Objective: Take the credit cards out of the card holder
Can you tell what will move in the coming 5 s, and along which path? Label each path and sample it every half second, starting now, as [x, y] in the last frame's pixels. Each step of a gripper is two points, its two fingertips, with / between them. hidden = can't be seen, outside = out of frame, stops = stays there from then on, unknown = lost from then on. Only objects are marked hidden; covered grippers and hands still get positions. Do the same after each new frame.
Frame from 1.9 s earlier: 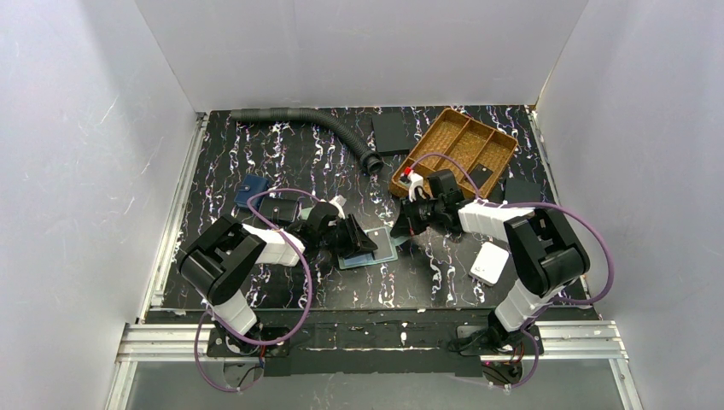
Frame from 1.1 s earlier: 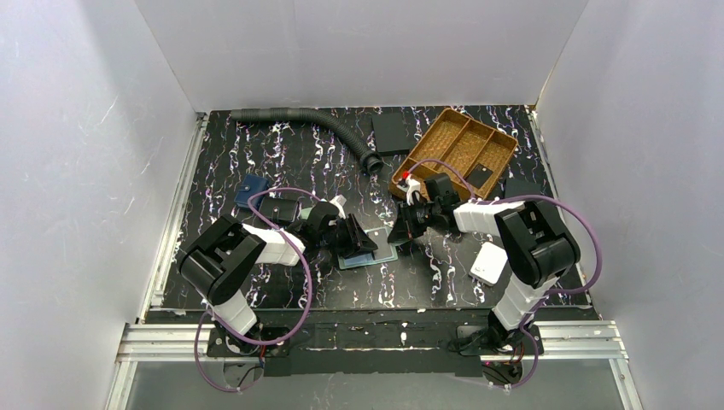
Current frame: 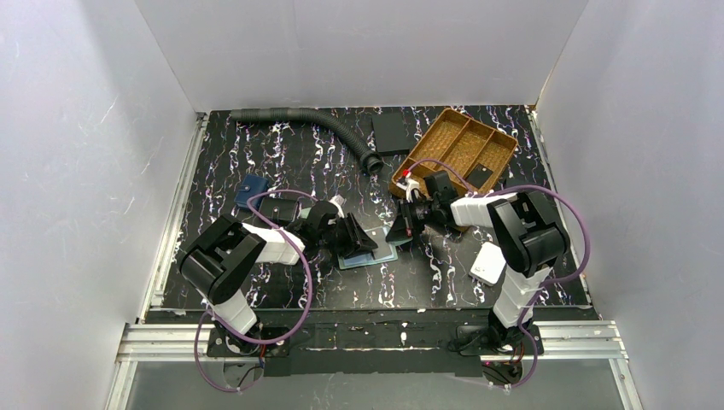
black credit card: [380, 243] [379, 242] [377, 241] [376, 241] [373, 242] [369, 243] [366, 243] [360, 245] [359, 243] [361, 240] [372, 221]
left gripper: [377, 249]/[378, 246] [373, 248]/[375, 245] [369, 250]/[370, 247] [367, 251]/[368, 248] [363, 250]/[364, 247] [361, 250]/[362, 247] [360, 250]/[361, 247] [356, 251]/[357, 248] [352, 248]/[354, 245] [354, 245]/[355, 242] [365, 227]/[366, 223]
right gripper: [386, 240]/[390, 240] [385, 239]/[389, 239] [385, 238]/[389, 239] [384, 238]/[388, 239] [382, 239]/[387, 240] [382, 239]/[387, 240] [382, 239]/[387, 240] [384, 240]/[391, 240] [392, 248]/[412, 242] [400, 248]/[430, 236] [401, 226]/[433, 221]

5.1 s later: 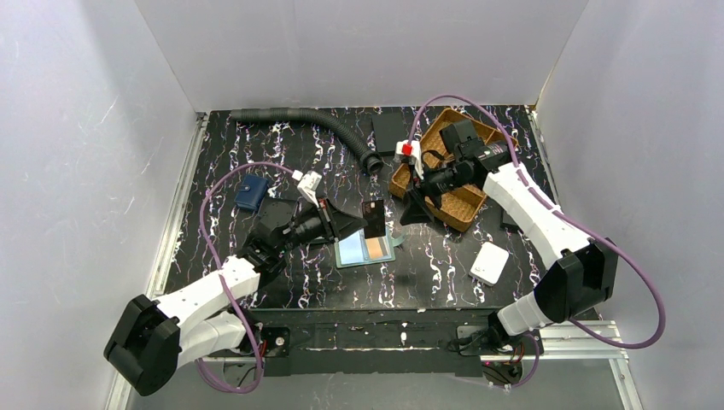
black credit card: [373, 219] [381, 205] [387, 202] [447, 179] [487, 166] [504, 163] [498, 167] [493, 171] [484, 176] stops
left gripper: [366, 224]/[368, 221] [373, 212]/[374, 209] [374, 213]/[379, 207] [356, 223]/[365, 214] [346, 231]/[358, 223] [345, 237]/[356, 230] [345, 237]/[356, 230] [345, 237]/[355, 230] [344, 237]/[354, 230] [345, 241]/[356, 232] [348, 248]/[360, 236]
right gripper: [402, 223]/[433, 220] [394, 206]/[401, 213] [393, 202]/[396, 206] [448, 179]/[451, 182] [485, 168]/[488, 171] [501, 167]/[504, 170] [494, 169]/[498, 173] [487, 171]/[492, 175] [496, 160]/[505, 166] [488, 165]/[499, 173] [466, 182]/[479, 194]

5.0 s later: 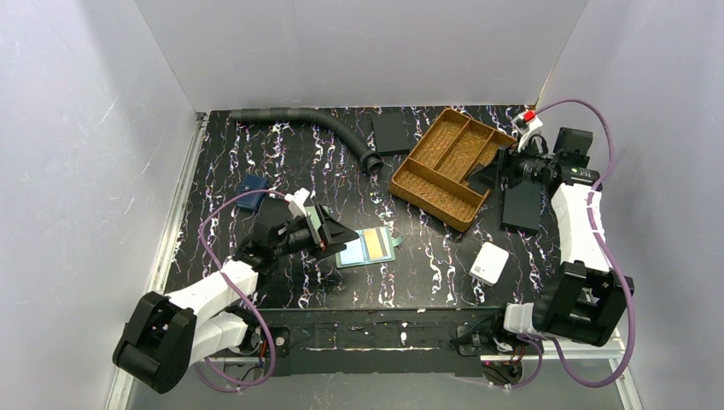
left gripper: [346, 248]/[360, 236] [363, 253]/[363, 241] [370, 256]/[363, 244] [370, 255]/[364, 245] [371, 253]/[366, 243] [371, 251]/[367, 243] [371, 251]/[367, 243] [370, 252]/[367, 245] [368, 254]/[366, 249] stops
right gripper: [468, 179]/[481, 191] [439, 213]/[463, 220] [415, 240]/[444, 242] [404, 243]/[429, 244] [392, 241]/[405, 242] [386, 240]/[393, 242] [383, 241]/[391, 242] [382, 239]/[391, 240] [382, 235]/[393, 237] [381, 230]/[394, 235] [378, 229]/[396, 240]

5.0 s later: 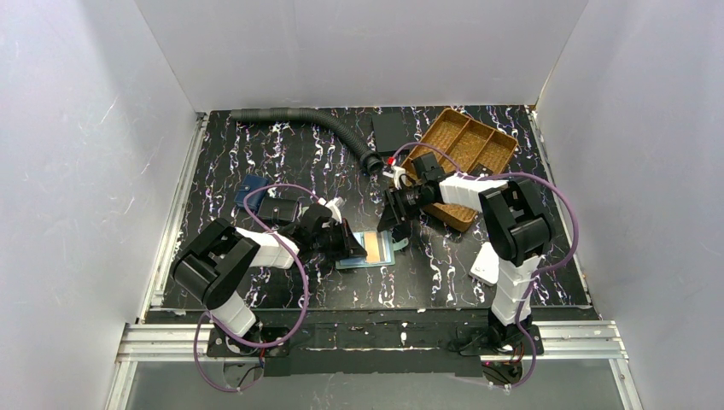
orange credit card: [373, 247] [373, 247] [373, 247] [373, 247] [373, 247] [373, 247] [373, 248] [376, 248] [367, 247] [359, 250] [354, 251]
left gripper: [368, 256]/[366, 251] [368, 256]/[366, 251] [368, 256]/[366, 251] [368, 256]/[366, 251] [368, 256]/[366, 251] [368, 256]/[367, 252] [369, 257]/[368, 253] [361, 256]/[370, 250] [358, 257]/[372, 250] [353, 259]/[365, 252] [351, 259]/[358, 254]
right gripper: [378, 229]/[396, 240] [378, 230]/[397, 241] [378, 231]/[397, 241] [377, 232]/[397, 241] [377, 233]/[397, 240] [377, 234]/[397, 240] [377, 236]/[386, 234] [379, 236]/[385, 234] [368, 238]/[373, 236] [364, 241]/[370, 240] [366, 245]/[372, 244]

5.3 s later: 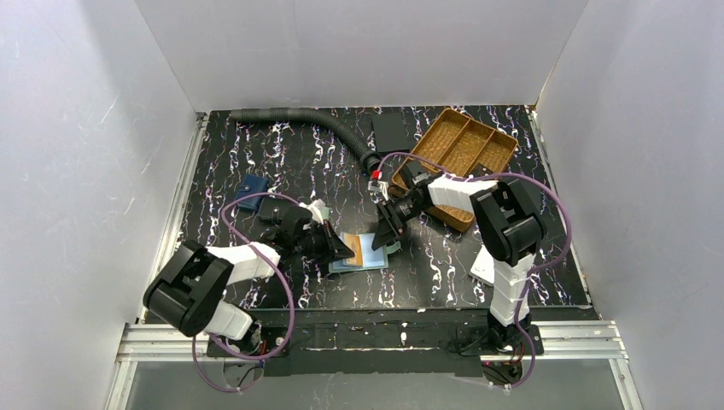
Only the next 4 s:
light green card holder: [359, 253] [363, 238] [364, 231] [366, 229] [369, 230] [364, 238] [360, 244] stops
orange credit card: [352, 250] [359, 235] [363, 228] [366, 225] [369, 228] [376, 233] [392, 225] [427, 195] [458, 165]
left gripper: [353, 257]/[355, 254] [359, 243]/[361, 240] [364, 236]/[365, 233] [365, 235]/[367, 232] [364, 238]/[366, 235] [359, 247]/[360, 243] [354, 253]/[357, 249] [346, 253]/[353, 247] [335, 248]/[347, 239]
right gripper: [372, 248]/[378, 248] [375, 237]/[386, 238] [372, 231]/[381, 232] [371, 228]/[377, 229] [372, 229]/[377, 230] [379, 233]/[383, 235] [396, 225]/[400, 227] [431, 195]/[435, 198] [462, 167]/[465, 170]

